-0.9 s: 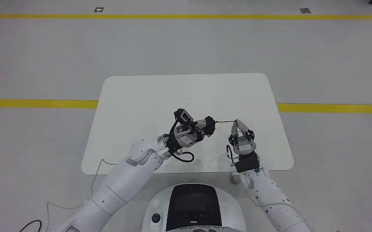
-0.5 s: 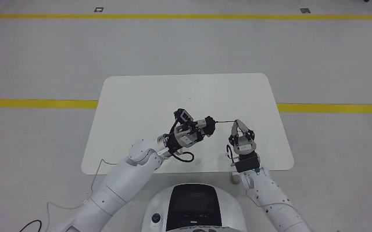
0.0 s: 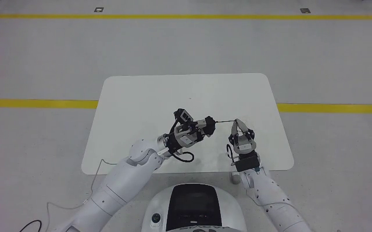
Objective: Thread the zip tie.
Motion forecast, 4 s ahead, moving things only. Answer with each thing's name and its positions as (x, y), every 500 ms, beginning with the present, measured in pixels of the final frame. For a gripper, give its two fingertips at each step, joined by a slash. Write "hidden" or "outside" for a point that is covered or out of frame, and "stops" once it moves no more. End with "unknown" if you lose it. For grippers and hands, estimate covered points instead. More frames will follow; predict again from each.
black zip tie: (223, 122) (222, 123) (217, 123) (213, 123) (210, 121) (208, 119) (205, 117) stops
black bundle: (209, 126) (209, 126) (209, 126) (208, 125) (205, 124) (203, 122) (200, 118) (198, 117) (198, 116)
robot's left gripper: (215, 122)/(215, 121) (215, 122)/(215, 121) (215, 122)/(215, 121) (215, 122)/(215, 121) (208, 119)/(208, 119) (208, 119)/(208, 118) (203, 112)/(203, 112) stops
robot's right gripper: (235, 119)/(236, 119) (235, 119)/(236, 119) (236, 119)/(237, 119) (223, 126)/(252, 115) (230, 126)/(261, 112) stops

